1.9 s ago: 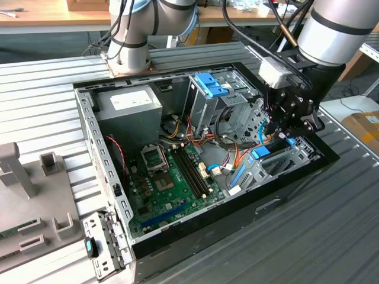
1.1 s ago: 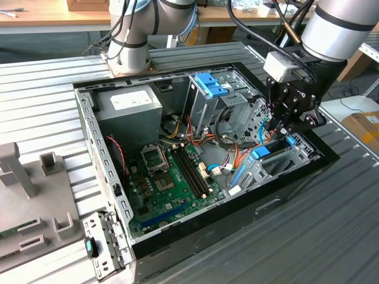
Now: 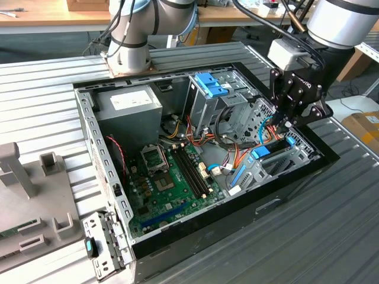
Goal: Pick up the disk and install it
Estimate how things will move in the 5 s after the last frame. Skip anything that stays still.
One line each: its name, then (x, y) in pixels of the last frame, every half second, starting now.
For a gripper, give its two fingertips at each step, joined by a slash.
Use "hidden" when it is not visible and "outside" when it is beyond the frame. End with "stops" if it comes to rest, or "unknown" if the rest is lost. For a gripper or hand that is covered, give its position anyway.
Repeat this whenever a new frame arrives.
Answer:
gripper: (275, 123)/(282, 130) (276, 122)/(282, 129) (276, 122)/(282, 129) (276, 121)/(283, 128) (277, 120)/(283, 127) (277, 119)/(284, 127) (278, 119)/(284, 126) (278, 118)/(285, 125) (278, 117)/(284, 124) (276, 116)/(283, 123) (275, 112)/(281, 119)

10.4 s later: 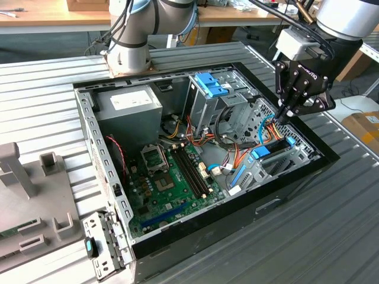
gripper: (280, 117)/(282, 119) (280, 116)/(282, 118) (280, 117)/(281, 119) (283, 124)/(285, 126) (280, 128)/(282, 130) (280, 131)/(282, 133) (279, 133)/(281, 135) (275, 138)/(277, 140) stops

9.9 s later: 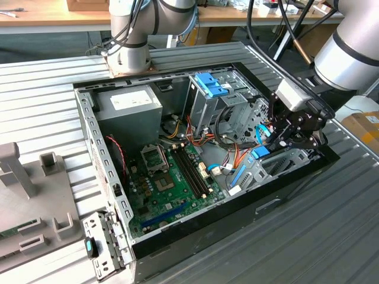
gripper: (272, 140)/(276, 145) (272, 138)/(276, 143) (274, 138)/(278, 143) (275, 136)/(279, 141) (272, 131)/(275, 136) (271, 130)/(275, 135) (275, 131)/(278, 136) (276, 132)/(278, 135) (278, 133)/(278, 133) (278, 135)/(278, 135) (278, 136)/(278, 137)

